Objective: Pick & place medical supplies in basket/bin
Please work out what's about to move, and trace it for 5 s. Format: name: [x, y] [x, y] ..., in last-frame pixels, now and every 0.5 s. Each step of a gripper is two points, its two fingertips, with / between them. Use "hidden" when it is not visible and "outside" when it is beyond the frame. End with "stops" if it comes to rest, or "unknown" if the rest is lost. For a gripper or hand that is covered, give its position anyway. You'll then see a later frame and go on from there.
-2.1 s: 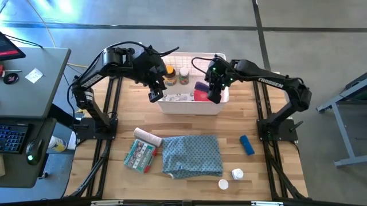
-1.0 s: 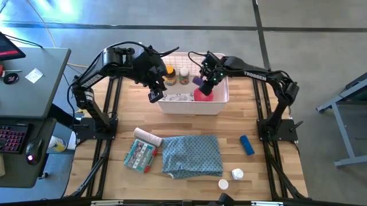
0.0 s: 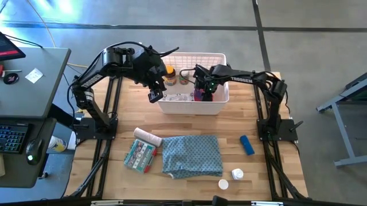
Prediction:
blue bandage roll: [247, 145] [247, 145] [247, 145] [247, 145] [247, 145] [247, 145] [247, 145] [248, 146] [243, 148] [228, 141] [215, 126]
robot's left gripper: [163, 81]/[166, 90] [163, 81]/[166, 89] [165, 78]/[168, 87] [165, 78]/[168, 87] [165, 78]/[167, 87] [167, 85]/[168, 94] [166, 85]/[167, 94] [172, 80]/[174, 89] [172, 78]/[175, 87] [177, 76]/[179, 84] [176, 76]/[178, 84]
robot's right gripper: [204, 98]/[206, 92] [206, 87]/[209, 80] [216, 76]/[222, 72] [235, 111]/[241, 108] [243, 143]/[249, 139] [242, 145]/[248, 142] [243, 144]/[250, 141] [241, 144]/[247, 141] [239, 145]/[243, 143] [228, 145]/[229, 145] [214, 122]/[214, 122]

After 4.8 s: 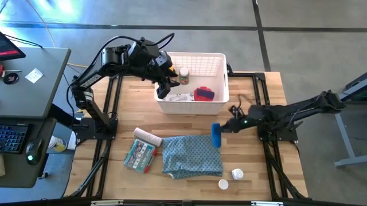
blue bandage roll: [216, 135] [210, 105] [201, 73] [195, 81] [199, 94] [198, 96] stops
robot's left gripper: [177, 76]/[179, 84] [172, 74]/[174, 83] [166, 73]/[167, 83] [157, 75]/[158, 85] [155, 69]/[158, 78] [153, 64]/[159, 71] [154, 63]/[160, 70] [141, 59]/[147, 66] [127, 59]/[133, 67] [128, 67]/[132, 76] [134, 78]/[137, 83]
robot's right gripper: [214, 132]/[215, 132] [212, 101]/[211, 100] [200, 66]/[201, 65] [193, 76]/[195, 75] [200, 93]/[201, 92] [205, 99]/[207, 98] [203, 100]/[208, 97] [197, 89]/[203, 86] [189, 74]/[195, 72] [178, 74]/[184, 71] [178, 95]/[182, 90]

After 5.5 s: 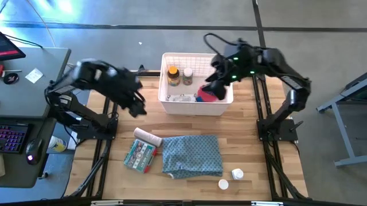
robot's left gripper: [141, 110]/[147, 114] [147, 138]/[154, 142] [153, 143]/[160, 148] [152, 158]/[160, 161] [150, 161]/[158, 164] [150, 160]/[158, 163] [150, 164]/[158, 167] [148, 163]/[156, 166] [142, 158]/[150, 162] [144, 159]/[151, 163] [148, 163]/[150, 164]
robot's right gripper: [202, 90]/[205, 83] [224, 76]/[229, 67] [226, 69]/[231, 62] [226, 76]/[230, 66] [228, 80]/[231, 71] stops

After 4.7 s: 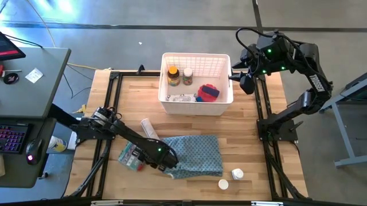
teal first aid kit with red latches: [134, 155] [137, 158] [139, 157] [142, 148] [152, 112] [161, 77] [170, 60] [182, 58] [186, 72] [184, 84] [182, 88]
robot's left gripper: [144, 160]/[150, 164] [149, 164]/[149, 164] [150, 162]/[150, 163] [153, 150]/[154, 150] [163, 126]/[163, 126] [169, 91]/[170, 92] [174, 72]/[174, 72] [181, 71]/[181, 72] [184, 85]/[184, 86] [183, 93]/[183, 94] [177, 96]/[177, 97]
robot's right gripper: [229, 78]/[231, 69] [229, 78]/[231, 69] [228, 78]/[231, 68] [227, 78]/[230, 69] [227, 78]/[230, 69] [228, 78]/[231, 69] [228, 72]/[232, 63] [228, 63]/[234, 55] [228, 59]/[235, 53] stops

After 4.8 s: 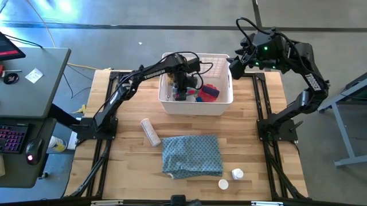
robot's left gripper: [182, 94]/[182, 95] [177, 97]/[177, 98] [176, 97]/[177, 99] [175, 95]/[176, 99] [178, 93]/[179, 97] [178, 93]/[179, 97] [177, 91]/[180, 99] [178, 91]/[181, 101] [180, 95]/[183, 104] [181, 95]/[185, 103] [179, 92]/[183, 100]
robot's right gripper: [227, 60]/[234, 53] [227, 60]/[234, 53] [228, 62]/[235, 54] [227, 64]/[234, 56] [228, 68]/[234, 60] stops

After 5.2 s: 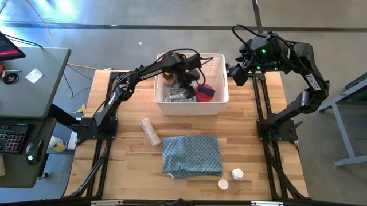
robot's left gripper: [185, 89]/[190, 97] [192, 85]/[198, 92] [187, 89]/[194, 97] [182, 92]/[187, 102] [195, 84]/[201, 93] [190, 89]/[196, 98] [186, 92]/[191, 101] [185, 94]/[190, 103] [184, 94]/[189, 103] [183, 93]/[188, 102] [183, 91]/[189, 100]

